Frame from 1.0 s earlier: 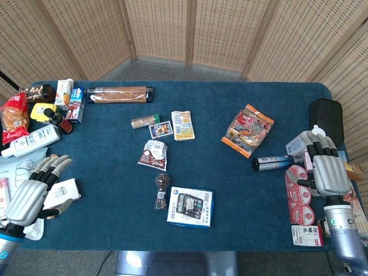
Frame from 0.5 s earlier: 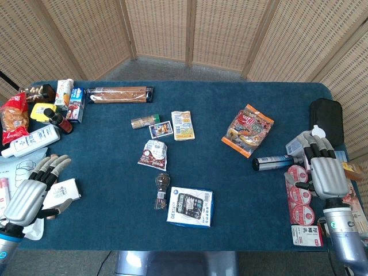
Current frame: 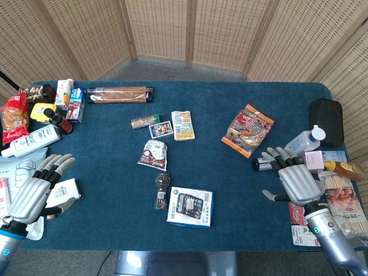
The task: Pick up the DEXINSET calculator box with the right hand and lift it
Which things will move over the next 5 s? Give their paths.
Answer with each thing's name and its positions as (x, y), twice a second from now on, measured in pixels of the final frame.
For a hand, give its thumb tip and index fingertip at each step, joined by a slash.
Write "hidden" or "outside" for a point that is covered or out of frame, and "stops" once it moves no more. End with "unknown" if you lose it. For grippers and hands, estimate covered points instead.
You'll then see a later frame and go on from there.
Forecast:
white and blue DEXINSET calculator box: (190, 207) (190, 207) (190, 207) (190, 207) (190, 207) (190, 207) (190, 207) (192, 200) (197, 181) (199, 171) (199, 171)
right robot hand: (264, 191)/(263, 154) (248, 213)/(235, 177) (230, 227)/(211, 193) (214, 231)/(193, 198) (203, 235)/(181, 205) (194, 234)/(172, 205) (189, 230)/(167, 201) (189, 220)/(168, 191) (195, 198)/(177, 167) (199, 191)/(184, 159) (197, 190)/(184, 157)

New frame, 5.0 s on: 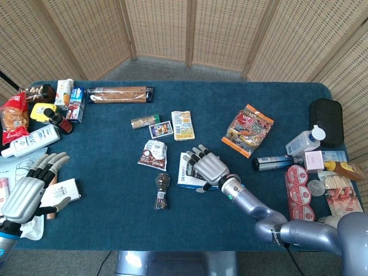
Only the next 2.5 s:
white and blue DEXINSET calculator box: (199, 171) (199, 167) (201, 168) (197, 159) (190, 135) (191, 116)
right robot hand: (197, 190)/(184, 157) (198, 185)/(185, 152) (201, 185)/(185, 155) (198, 178)/(181, 144) (192, 157)/(173, 118) (194, 140)/(174, 96)

